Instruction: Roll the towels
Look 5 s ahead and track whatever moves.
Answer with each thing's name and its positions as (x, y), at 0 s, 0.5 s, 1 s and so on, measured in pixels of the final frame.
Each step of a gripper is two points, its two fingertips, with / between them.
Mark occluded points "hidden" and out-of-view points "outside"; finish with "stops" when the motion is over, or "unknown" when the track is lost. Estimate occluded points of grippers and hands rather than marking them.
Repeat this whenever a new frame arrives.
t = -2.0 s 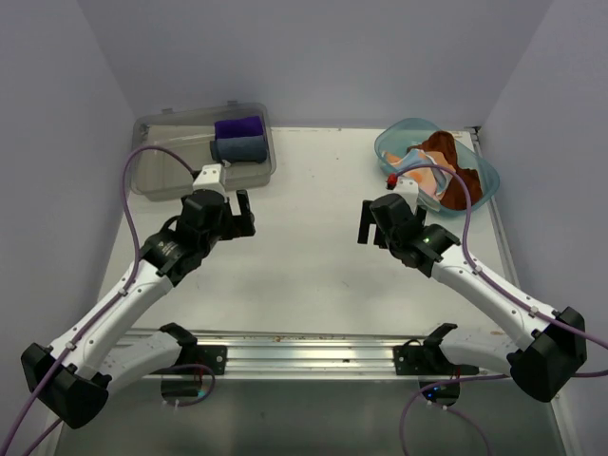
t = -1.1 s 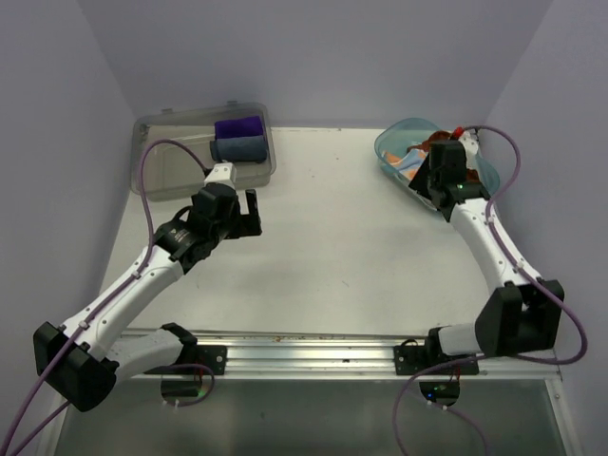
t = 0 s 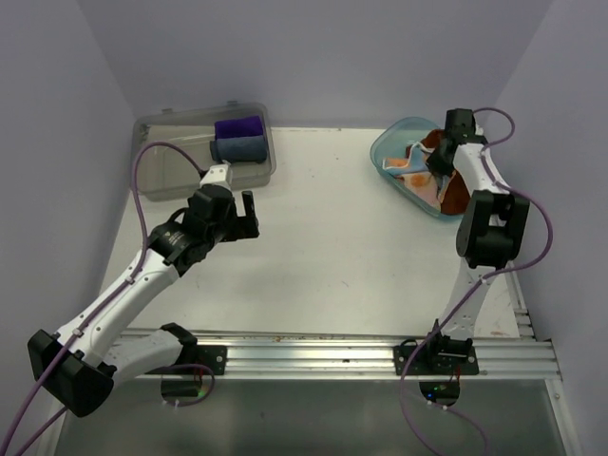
colorful polka-dot towel: (421, 172) (439, 143) (417, 164) (368, 217) (332, 257) (332, 257) (332, 255) (311, 234) (299, 240) (298, 238) (304, 223)
robot's left gripper: (222, 225)/(257, 222) (223, 226)/(257, 223) (214, 209)/(250, 205) (224, 215)/(259, 212) (269, 273)/(299, 278) (296, 286)/(301, 286) (295, 270)/(295, 270) (259, 218)/(259, 218) (252, 223)/(252, 223) (249, 224)/(249, 224) (238, 205)/(238, 205)
robot's right gripper: (434, 171)/(434, 171) (461, 130)/(461, 130) (418, 142)/(418, 142) (339, 212)/(360, 219) (361, 229)/(384, 234) (361, 240)/(384, 240) (361, 240)/(361, 240) (368, 208)/(372, 208) (344, 255)/(362, 248) (352, 247)/(352, 247) (373, 206)/(374, 206)

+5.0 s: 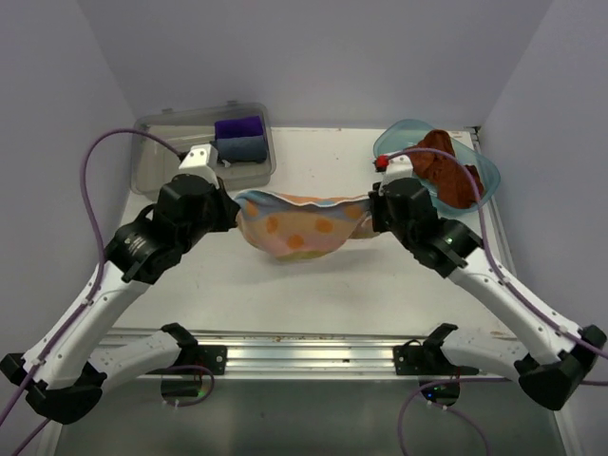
colorful polka-dot towel: (304, 222) (311, 230) (327, 238) (327, 239) (327, 239) (322, 238) (316, 237) (314, 238) (313, 242) (313, 249) (313, 249)
robot's left gripper: (238, 205)/(238, 205) (220, 200)/(220, 200) (220, 215)/(249, 210) (219, 263)/(242, 258) (237, 269)/(254, 265) (247, 266)/(247, 266) (232, 267)/(232, 267) (230, 270)/(230, 270) (226, 262)/(226, 262) stops
robot's right gripper: (373, 206)/(374, 206) (387, 206)/(388, 206) (361, 207)/(383, 205) (378, 249)/(400, 249) (379, 256)/(401, 257) (381, 258)/(402, 260) (391, 266)/(410, 273) (398, 259)/(406, 263) (406, 258)/(406, 258) (398, 278)/(415, 288) (389, 284)/(406, 292)

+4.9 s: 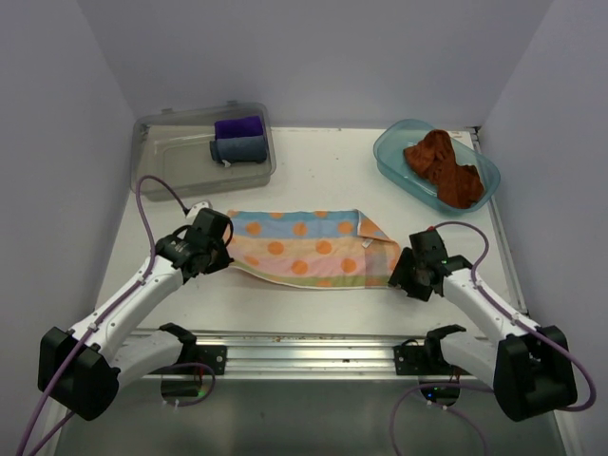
colorful polka-dot towel: (313, 249) (313, 249) (313, 249) (310, 223) (317, 244) (309, 232) (306, 220) (313, 250) (308, 252) (305, 256) (305, 264)
robot's left gripper: (224, 262)/(224, 262) (224, 262)/(224, 262) (223, 262)/(223, 262) (215, 199)/(215, 199) (213, 238)/(213, 238) (210, 227)/(210, 227) (170, 197)/(170, 197) (184, 231)/(184, 231) (218, 227)/(218, 227) (215, 219)/(215, 219) (210, 252)/(210, 252)
robot's right gripper: (390, 284)/(408, 293) (391, 280)/(406, 286) (400, 280)/(400, 280) (419, 212)/(419, 212) (412, 269)/(412, 269) (412, 246)/(412, 246) (445, 209)/(446, 209) (449, 241)/(449, 241) (397, 225)/(397, 225) (393, 213)/(394, 213) (403, 254)/(403, 254)

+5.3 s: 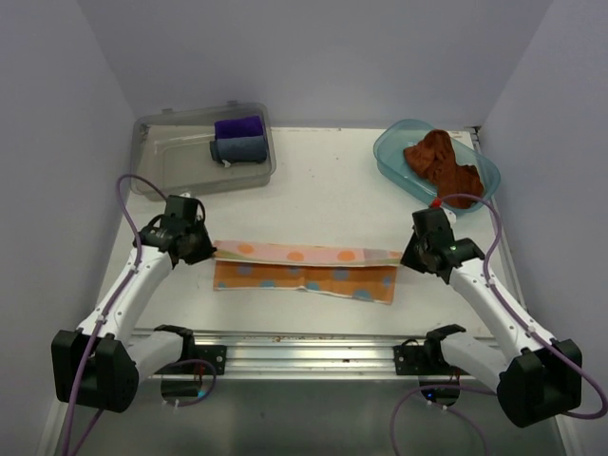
colorful polka-dot towel: (305, 269) (307, 261) (308, 256) (306, 259) (307, 264) (307, 264) (306, 261) (304, 255) (306, 260) stops
robot's left gripper: (212, 254)/(212, 254) (215, 242)/(215, 242) (218, 231)/(218, 231) (211, 247)/(211, 247) (212, 265)/(212, 265) (215, 274)/(215, 274) (215, 253)/(215, 253) (213, 237)/(213, 237) (215, 271)/(215, 271) (216, 278)/(216, 278) (208, 284)/(224, 274)
robot's right gripper: (406, 261)/(406, 261) (404, 226)/(404, 226) (393, 207)/(393, 207) (403, 248)/(403, 248) (405, 262)/(405, 262) (404, 266)/(404, 267) (401, 243)/(401, 243) (396, 226)/(396, 226) (404, 255)/(405, 255) (404, 260)/(404, 260) (396, 258)/(413, 263)

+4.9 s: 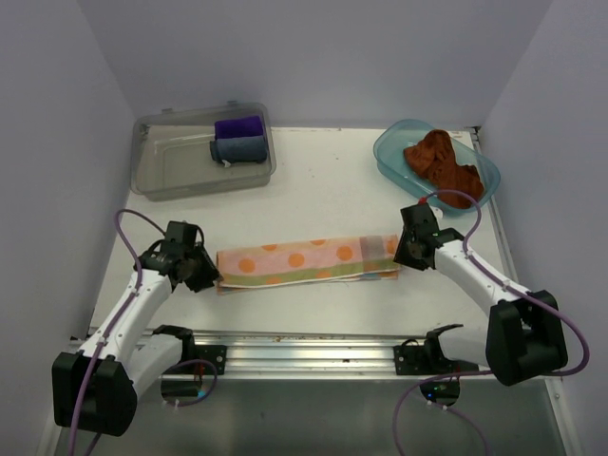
robot's left gripper: (213, 283)/(221, 278) (215, 261)/(226, 254) (223, 262)/(233, 256) (216, 247)/(228, 240) (230, 269)/(242, 264) (228, 268)/(241, 263) (225, 267)/(237, 262) (221, 266)/(233, 260) (224, 261)/(236, 256) (226, 266)/(238, 261) (224, 268)/(236, 263)
robot's right gripper: (399, 260)/(409, 263) (388, 238)/(390, 239) (382, 247)/(382, 248) (389, 249)/(397, 251) (389, 271)/(399, 273) (400, 269)/(403, 270) (402, 262)/(402, 262) (401, 278)/(401, 278) (398, 267)/(403, 269) (386, 250)/(390, 251) (390, 243)/(403, 247)

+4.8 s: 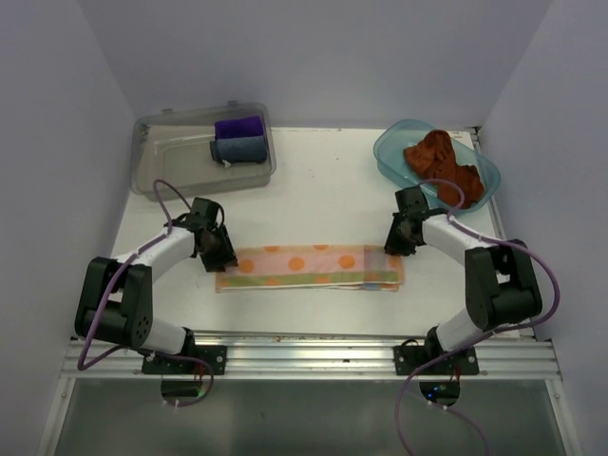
colorful polka-dot towel: (308, 268) (307, 268) (307, 268) (308, 268) (328, 265) (335, 261) (334, 259) (334, 259) (333, 263) (329, 268) (324, 270)
robot's left gripper: (225, 268)/(236, 263) (222, 265)/(233, 260) (222, 268)/(234, 263) (224, 267)/(235, 262) (248, 270)/(259, 267) (253, 270)/(265, 267) (240, 269)/(242, 269) (243, 268)/(244, 268) (271, 265)/(272, 265) stops
robot's right gripper: (387, 250)/(392, 252) (392, 268)/(406, 273) (390, 268)/(397, 270) (393, 269)/(393, 269) (417, 259)/(417, 259) (413, 234)/(413, 234) (413, 236)/(413, 236) (413, 238)/(413, 238) (399, 237)/(399, 237) (326, 247)/(326, 247) (300, 258)/(300, 258)

